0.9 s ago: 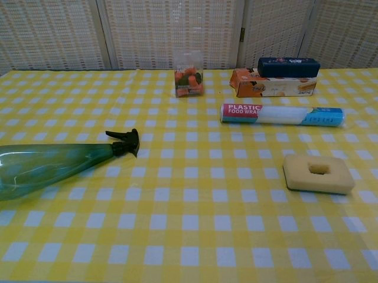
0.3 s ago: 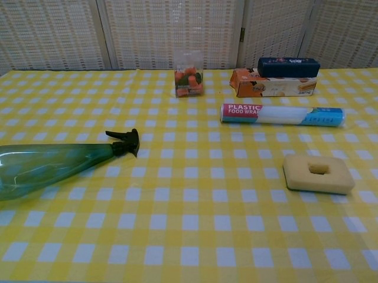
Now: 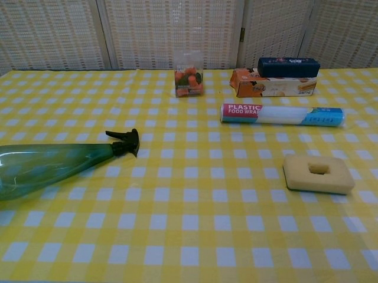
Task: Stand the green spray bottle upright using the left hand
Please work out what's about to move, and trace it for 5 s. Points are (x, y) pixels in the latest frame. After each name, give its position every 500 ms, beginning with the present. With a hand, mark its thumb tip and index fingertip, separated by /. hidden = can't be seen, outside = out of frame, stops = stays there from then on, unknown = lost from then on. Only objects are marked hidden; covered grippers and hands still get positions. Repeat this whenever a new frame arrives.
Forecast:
green spray bottle: (52, 164) (52, 164) (52, 164) (52, 164) (52, 164) (49, 165) (44, 158) (45, 120) (47, 70) (49, 89) (47, 95)
left robot hand: outside (17, 142)/(35, 89) (86, 148)/(98, 108) (97, 149)/(105, 119) (103, 159)/(107, 135) (100, 164)/(103, 145) (90, 154)/(94, 135) (74, 107)/(81, 81) (34, 35)/(25, 14) (27, 48)/(16, 27) (25, 62)/(14, 41)

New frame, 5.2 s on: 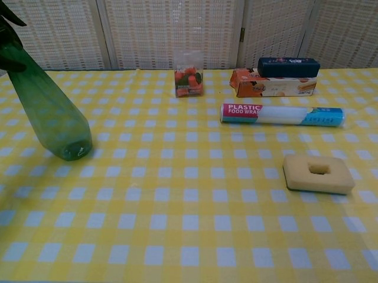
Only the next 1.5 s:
left robot hand: (24, 68)/(14, 47) (24, 73)/(13, 52) (23, 69)/(7, 46) (19, 74)/(0, 35)

